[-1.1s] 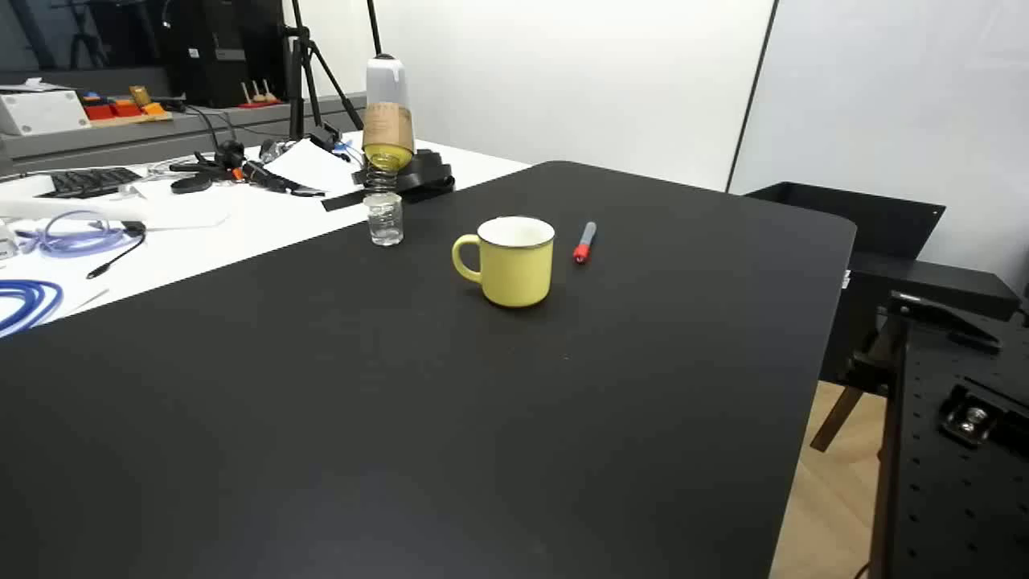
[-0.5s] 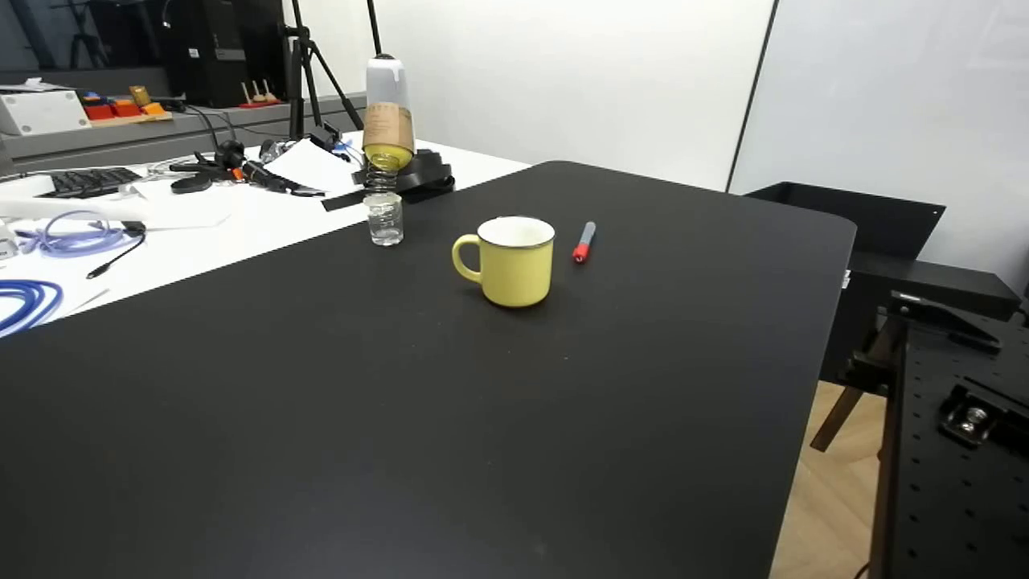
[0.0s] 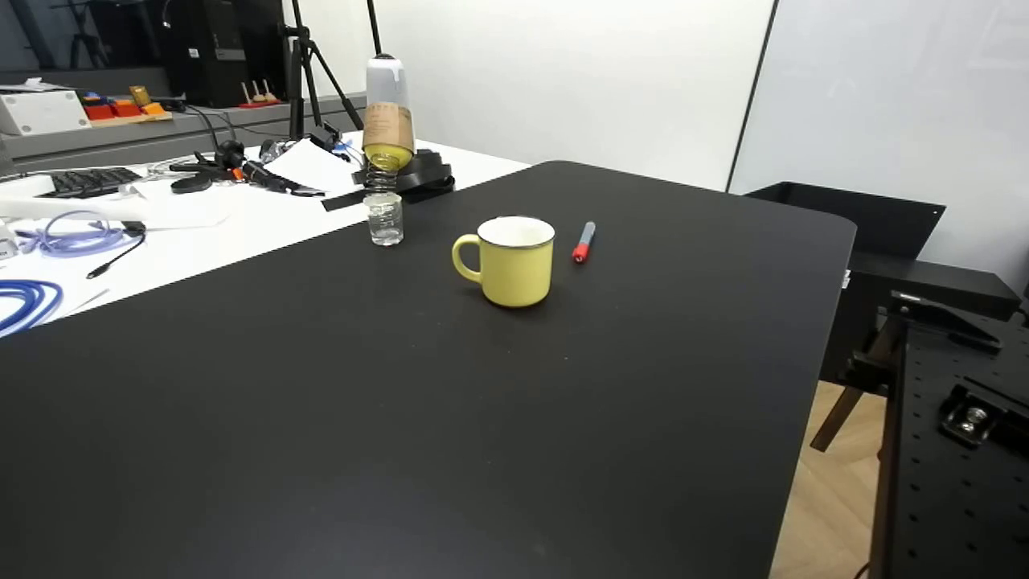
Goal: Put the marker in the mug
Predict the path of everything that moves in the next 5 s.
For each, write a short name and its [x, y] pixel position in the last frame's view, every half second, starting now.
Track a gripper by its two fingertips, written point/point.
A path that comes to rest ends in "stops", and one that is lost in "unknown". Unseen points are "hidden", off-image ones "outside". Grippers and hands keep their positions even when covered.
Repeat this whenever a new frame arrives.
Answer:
red and grey marker: [584, 243] [584, 243] [584, 243] [584, 243] [584, 243] [584, 243] [584, 243] [584, 243] [584, 243] [581, 241] [559, 215]
gripper: outside [644, 28]/[585, 43] [619, 102]/[554, 107] [614, 115]/[549, 118] [650, 170]/[589, 177] [630, 199]/[572, 202] [606, 212]/[550, 210] [605, 236]/[550, 234] [606, 247]/[557, 246] [590, 248]/[570, 247] [583, 225]/[571, 224]

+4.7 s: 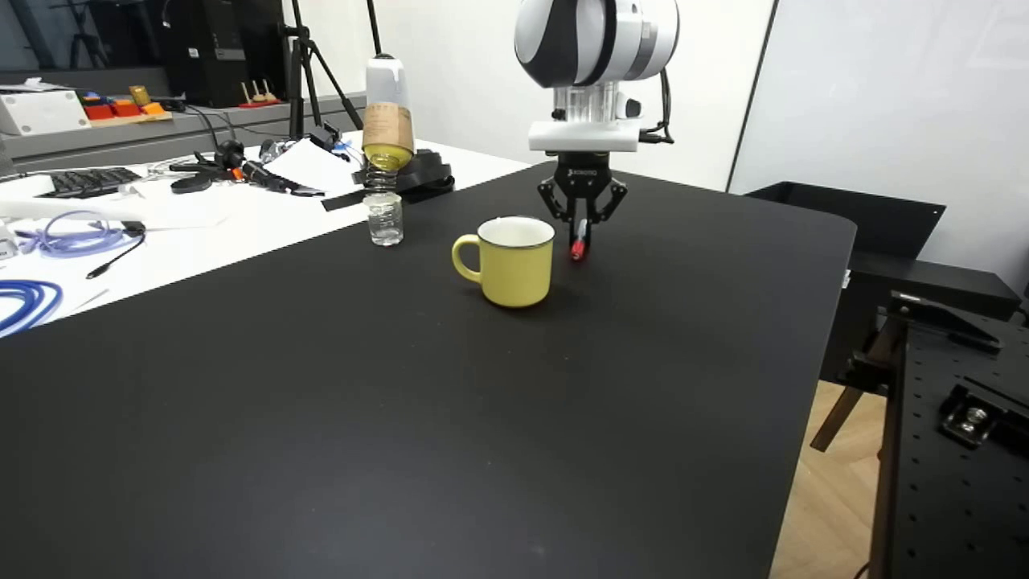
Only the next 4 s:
red and grey marker: [580, 240] [548, 202] [516, 165] [496, 153] [514, 165] [541, 172] [563, 172] [553, 181] [544, 189]
gripper: [588, 245]/[575, 244] [576, 205]/[563, 205] [531, 156]/[517, 158] [492, 152]/[476, 154] [519, 166]/[503, 170] [560, 185]/[546, 188] [572, 180]/[558, 182] [567, 180]/[553, 181] [554, 197]/[540, 198]

